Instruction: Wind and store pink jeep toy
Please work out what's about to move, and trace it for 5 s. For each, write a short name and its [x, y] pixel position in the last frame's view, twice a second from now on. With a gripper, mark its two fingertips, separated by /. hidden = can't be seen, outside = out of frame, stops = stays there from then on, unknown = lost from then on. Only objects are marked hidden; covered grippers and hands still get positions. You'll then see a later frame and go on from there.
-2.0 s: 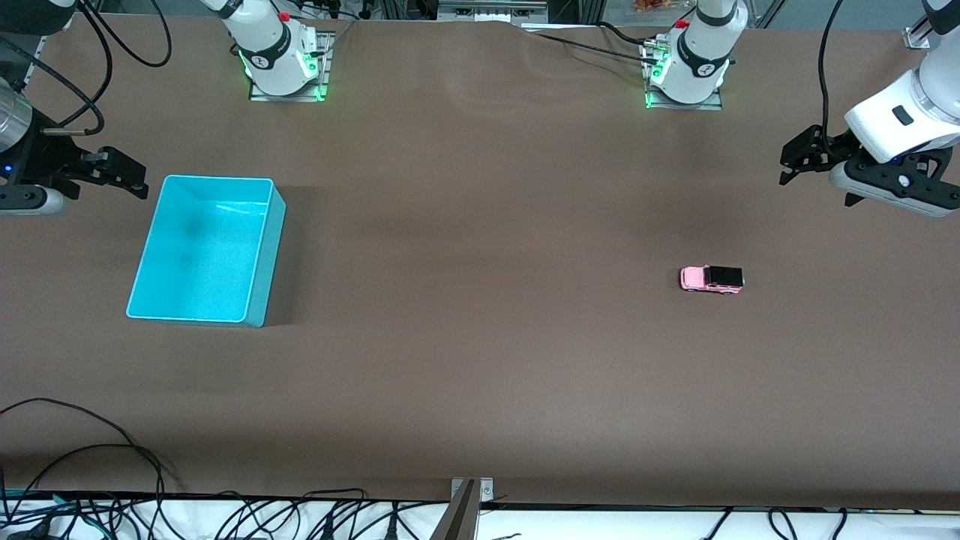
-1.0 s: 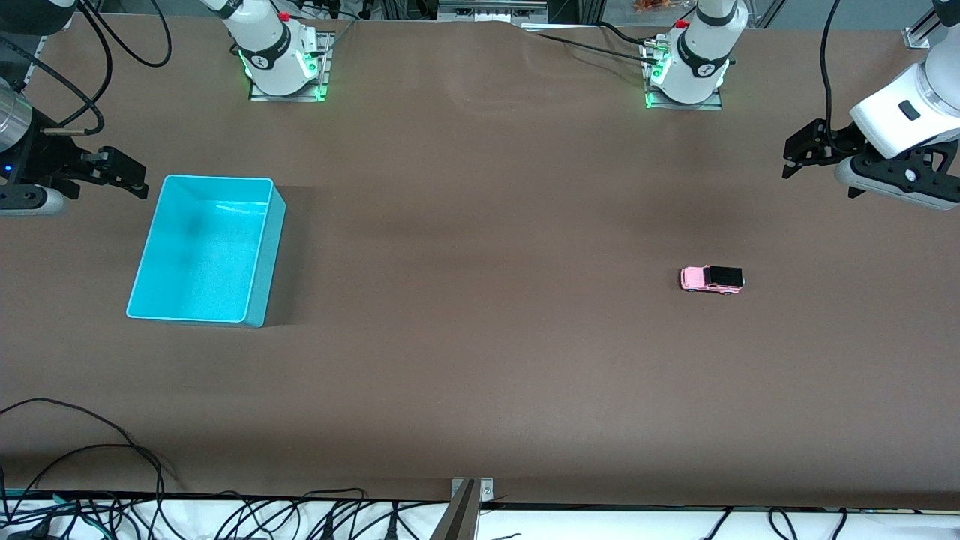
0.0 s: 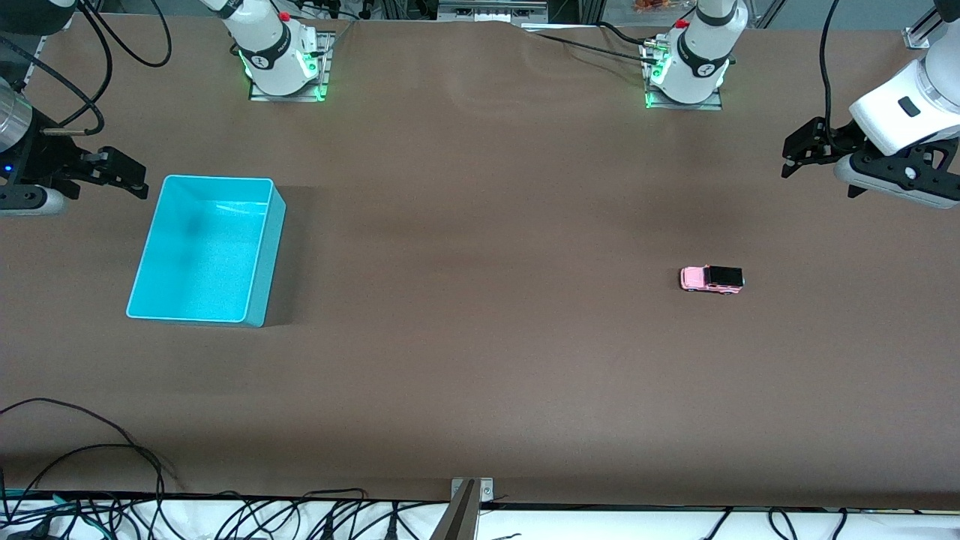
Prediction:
robot's left gripper: [787, 172]/[848, 190] [787, 172]/[848, 190] [786, 173]/[846, 191] [770, 166]/[828, 186] [771, 172]/[819, 207] [790, 193]/[817, 239] [783, 237]/[792, 285] [741, 262]/[743, 304] [725, 262]/[723, 301] [723, 260]/[719, 298] [719, 269]/[716, 289]

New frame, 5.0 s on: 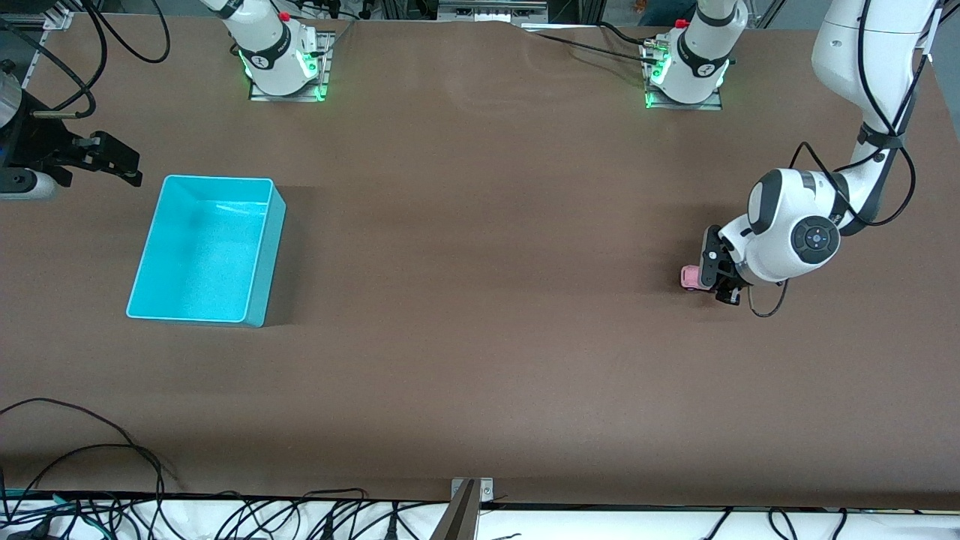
pink toy jeep: [711, 279] [716, 279] [729, 279] [757, 279] [785, 279] [826, 278] [828, 278] [792, 279] [711, 280] [587, 283] [440, 284]
robot's left gripper: [719, 269]/[716, 289] [722, 269]/[721, 290] [725, 268]/[725, 288] [738, 267]/[738, 288] [791, 268]/[793, 289] [833, 267]/[835, 288] [835, 267]/[837, 288] [836, 258]/[836, 298] [847, 252]/[850, 296] [828, 229]/[838, 277] [802, 205]/[827, 252]

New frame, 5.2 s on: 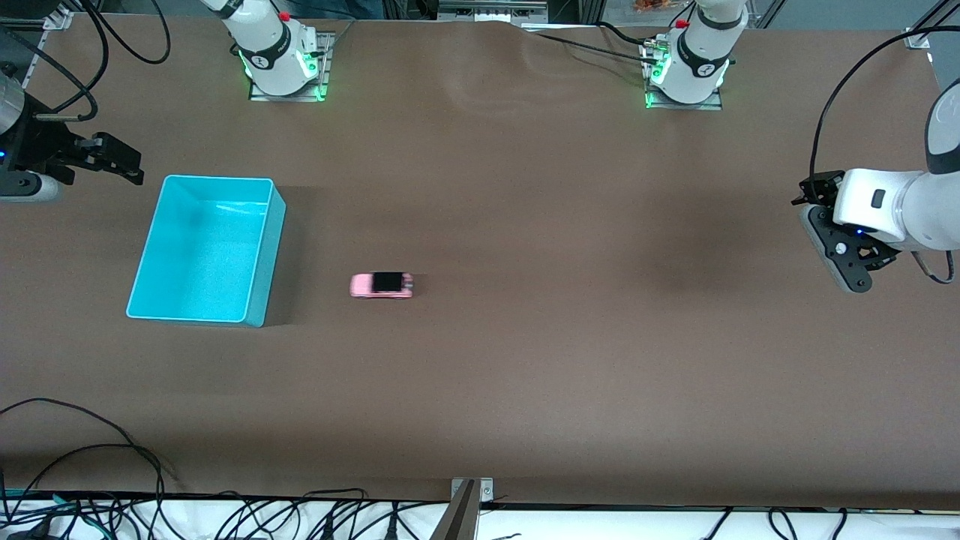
pink toy jeep: [381, 285] [296, 285] [288, 285] [288, 285] [288, 285] [287, 286] [282, 288] [277, 291] [221, 256] [171, 219] [198, 211]
robot's left gripper: [800, 201]/[828, 248] [782, 192]/[820, 235] [772, 193]/[824, 220] [777, 188]/[837, 200] [780, 178]/[840, 189] [807, 177]/[866, 185] [805, 183]/[865, 191] [804, 180]/[862, 187] [802, 178]/[859, 183] [819, 178]/[878, 181] [844, 179]/[906, 181]
robot's right gripper: [75, 178]/[137, 179] [89, 182]/[149, 181] [143, 216]/[195, 194] [213, 275]/[238, 233] [264, 302]/[274, 261] [281, 302]/[287, 264] [284, 294]/[287, 274] [276, 303]/[280, 280] [201, 263]/[206, 238] [154, 229]/[157, 204] [195, 218]/[198, 197]

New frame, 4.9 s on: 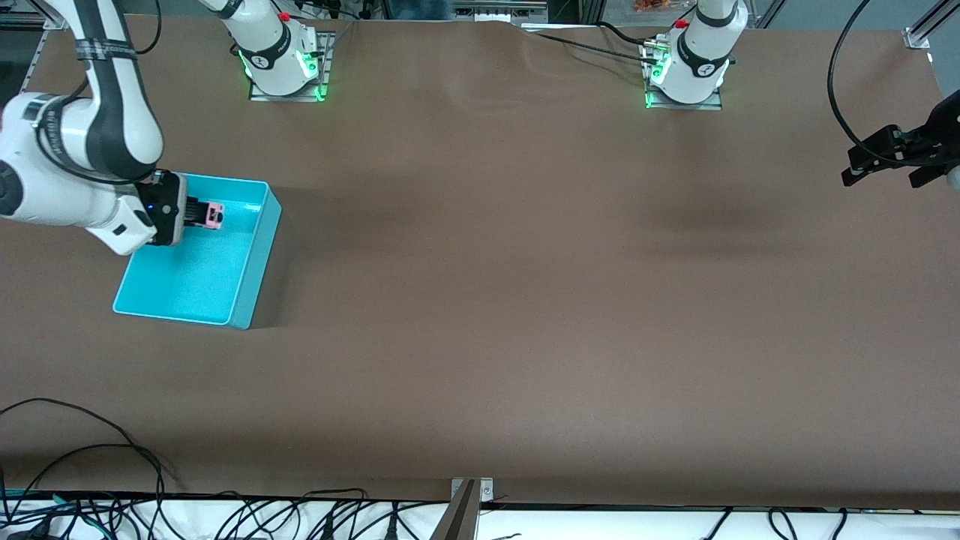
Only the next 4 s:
pink toy jeep: [195, 213] [211, 202] [223, 207] stops
robot's right gripper: [188, 222]/[191, 200] [208, 211]/[210, 191] [215, 219]/[220, 187] [188, 245]/[198, 204] [150, 243]/[186, 207] [116, 216]/[172, 206] [60, 185]/[123, 181] [48, 162]/[109, 159] [51, 166]/[113, 163]

